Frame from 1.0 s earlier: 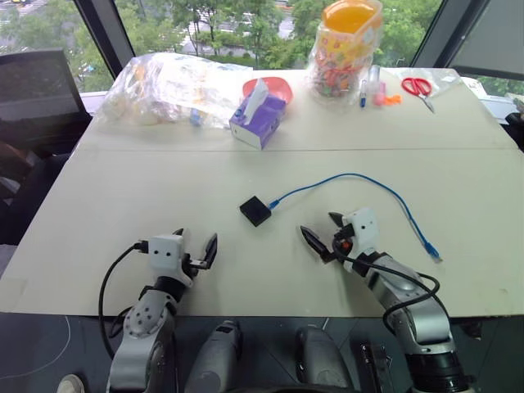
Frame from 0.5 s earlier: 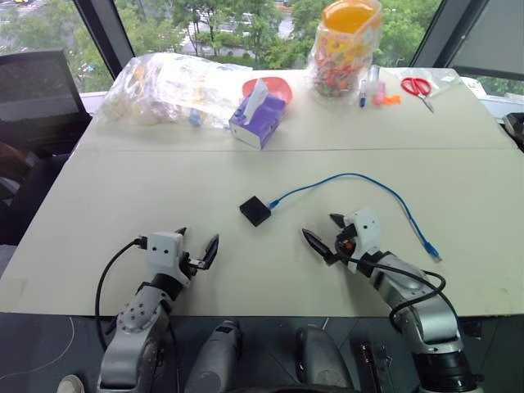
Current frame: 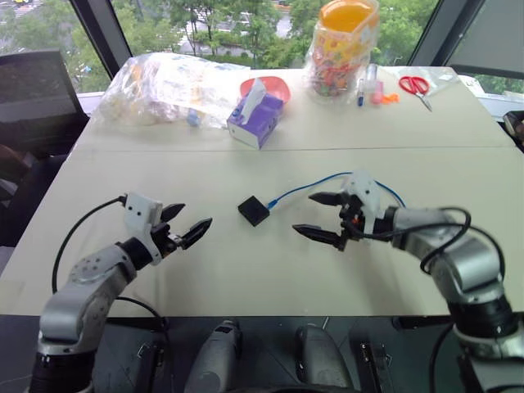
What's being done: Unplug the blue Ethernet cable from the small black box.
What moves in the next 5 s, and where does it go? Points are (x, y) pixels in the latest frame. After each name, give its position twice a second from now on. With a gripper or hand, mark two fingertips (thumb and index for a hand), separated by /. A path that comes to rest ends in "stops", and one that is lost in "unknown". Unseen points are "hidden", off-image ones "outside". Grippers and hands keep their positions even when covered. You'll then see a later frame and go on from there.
small black box: (254, 210) (248, 211) (243, 211) (234, 205) (239, 174) (229, 173) (229, 178) (226, 180) (220, 183) (215, 183) (215, 184)
blue Ethernet cable: (361, 202) (355, 199) (350, 198) (344, 196) (347, 189) (343, 190) (342, 192) (340, 194) (337, 199) (336, 204) (336, 205)
left gripper: (185, 204)/(212, 218) (194, 192)/(220, 210) (188, 194)/(217, 211) (190, 188)/(219, 206) (203, 181)/(229, 195) (216, 176)/(239, 192) (228, 173)/(239, 186) (228, 177)/(236, 187) (224, 183)/(230, 191) (220, 185)/(224, 192) (221, 186)/(225, 193)
right gripper: (292, 226)/(308, 196) (279, 223)/(271, 192) (268, 214)/(258, 199) (254, 203)/(249, 197) (256, 174)/(256, 169) (250, 173)/(249, 167) (248, 177)/(248, 171) (246, 189)/(248, 161) (246, 202)/(246, 164) (246, 203)/(244, 179) (242, 200)/(240, 182)
human hand: outside (511, 119)/(512, 138) (505, 117)/(506, 138) (498, 115)/(501, 136) (502, 117)/(504, 139) (501, 121)/(505, 142) (501, 119)/(506, 142) (501, 116)/(504, 138) (502, 115)/(504, 136) stops

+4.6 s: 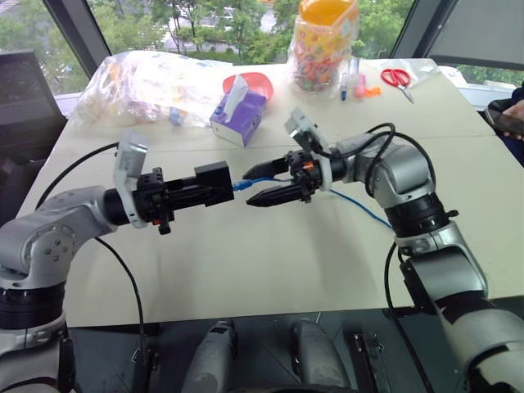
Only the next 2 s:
blue Ethernet cable: (336, 204) (336, 205) (337, 206) (353, 199) (374, 190)
right gripper: (246, 202)/(242, 178) (241, 199)/(239, 183) (236, 196)/(236, 188) (263, 182)/(263, 175) (296, 164)/(298, 159)

